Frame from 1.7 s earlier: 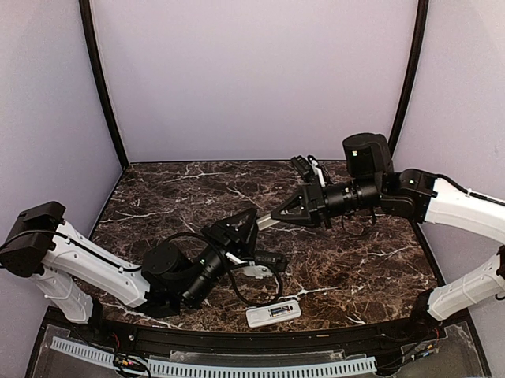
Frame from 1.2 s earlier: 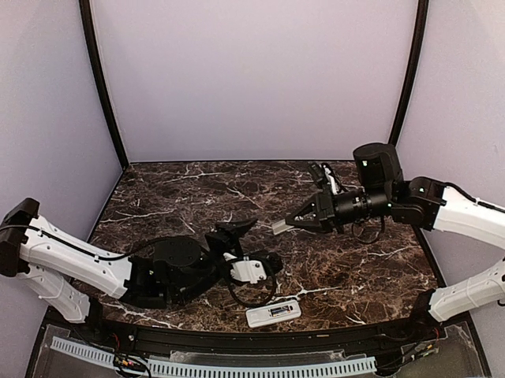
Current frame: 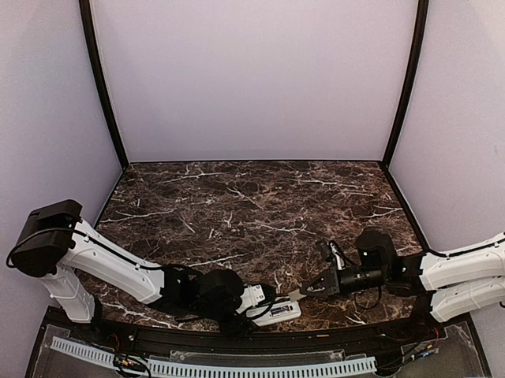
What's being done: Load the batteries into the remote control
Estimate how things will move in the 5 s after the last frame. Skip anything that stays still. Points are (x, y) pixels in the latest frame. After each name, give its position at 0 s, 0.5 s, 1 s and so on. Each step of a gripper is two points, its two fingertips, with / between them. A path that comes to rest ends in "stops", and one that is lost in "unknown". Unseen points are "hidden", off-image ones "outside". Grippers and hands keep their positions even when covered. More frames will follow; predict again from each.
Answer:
white remote control: (274, 313) (278, 313) (282, 311) (282, 310) stops
grey battery cover: (297, 295) (293, 299) (289, 305) (288, 306) (289, 305) (290, 304) stops
robot's left gripper: (251, 310)/(258, 330) (258, 312)/(264, 328) (263, 309)/(270, 324) (263, 309)/(270, 324) (264, 308)/(271, 323) stops
robot's right gripper: (301, 290)/(301, 291) (296, 296)/(296, 296) (291, 303)/(291, 303) (290, 304)/(290, 305) (291, 303)/(291, 303) (291, 298)/(292, 298) stops

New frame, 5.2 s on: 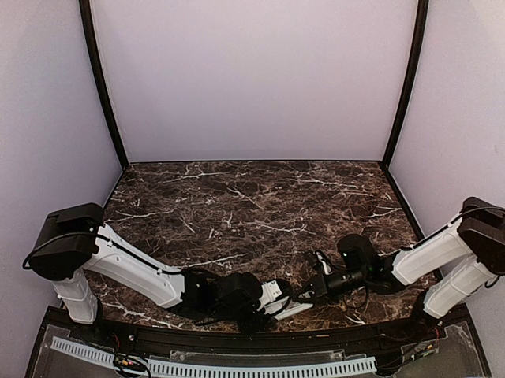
robot's left gripper: (267, 306)/(274, 321) (267, 306)/(275, 321) (272, 304)/(280, 322) (281, 302)/(288, 316) (284, 301)/(289, 311) stops
robot's right gripper: (293, 299)/(293, 299) (292, 299)/(293, 299) (290, 299)/(291, 299) (290, 299)/(291, 299) (290, 299)/(290, 299) (290, 299)/(291, 299) (291, 300)/(292, 300) (293, 300)/(296, 300) (297, 296)/(302, 297) stops

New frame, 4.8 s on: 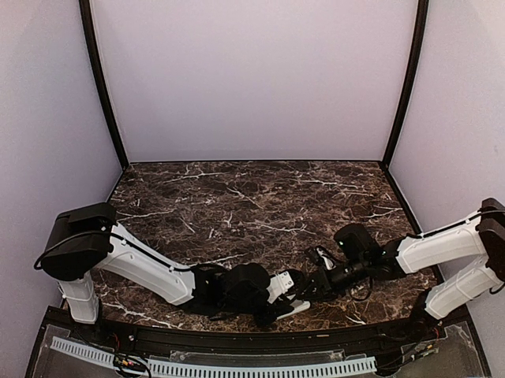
grey battery cover: (290, 303) (289, 304) (288, 305) hidden (273, 269) (277, 266) (280, 263) (280, 263) (285, 262) (296, 270) (302, 284)
robot's left gripper: (287, 305)/(290, 312) (286, 306)/(287, 309) (288, 306)/(288, 306) (274, 304)/(274, 305) (269, 270)/(269, 270) (278, 271)/(277, 271) (282, 268)/(282, 268) (283, 267)/(283, 267) (283, 263)/(282, 274) (282, 266)/(286, 295) (245, 308)/(253, 335)
robot's right gripper: (298, 297)/(303, 298) (296, 298)/(301, 299) (299, 298)/(305, 300) (305, 288)/(315, 291) (294, 267)/(307, 275) (288, 252)/(299, 263) (283, 258)/(290, 265) (284, 259)/(285, 261) (287, 257)/(288, 257) (301, 256)/(301, 256) (307, 283)/(307, 283)

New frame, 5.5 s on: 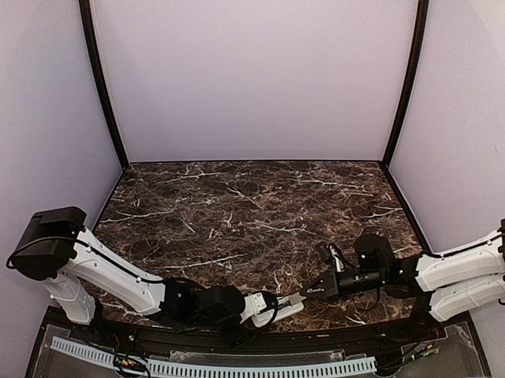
robot's left gripper: (253, 311)/(262, 335) (258, 311)/(266, 329) (264, 310)/(272, 326) (263, 305)/(271, 321) (263, 305)/(272, 320) (264, 304)/(272, 320) (264, 304)/(272, 320) (264, 304)/(273, 319) (277, 294)/(288, 314) (284, 294)/(290, 305) (285, 296)/(289, 304)
robot's right gripper: (301, 292)/(301, 292) (296, 297)/(297, 297) (294, 296)/(294, 296) (295, 288)/(295, 288) (292, 295)/(292, 295) stops

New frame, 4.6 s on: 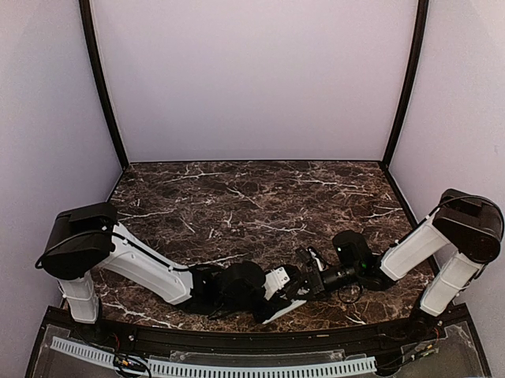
robot's right gripper: (288, 296)/(288, 296) (288, 295)/(288, 296) (288, 296)/(290, 296) (289, 292)/(293, 293) (297, 282)/(301, 281) (300, 288)/(304, 288) (299, 290)/(301, 290) (297, 291)/(298, 291) (295, 290)/(296, 290) (294, 290)/(294, 290) (298, 294)/(300, 294)

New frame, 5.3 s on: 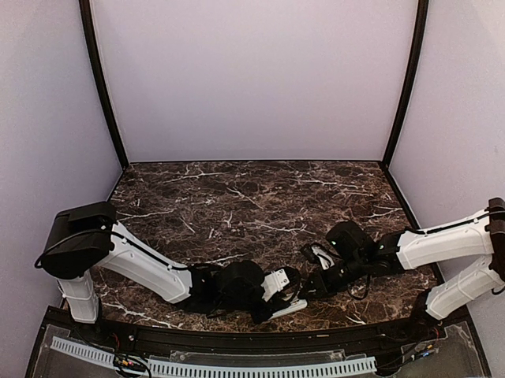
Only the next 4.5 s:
robot's left gripper: (284, 301)/(287, 308) (284, 302)/(286, 309) (284, 302)/(286, 309) (284, 302)/(286, 309) (281, 302)/(285, 313) (280, 301)/(285, 316) (279, 301)/(284, 317) (272, 302)/(277, 319) (242, 295)/(251, 316) (198, 251)/(219, 268)
robot's right gripper: (299, 296)/(302, 296) (298, 296)/(300, 296) (298, 297)/(299, 297) (298, 298)/(298, 298) (297, 299)/(297, 299) (297, 299)/(297, 299) (297, 297)/(300, 297) (299, 292)/(299, 292) (278, 292)/(291, 286) (261, 327)/(258, 296)

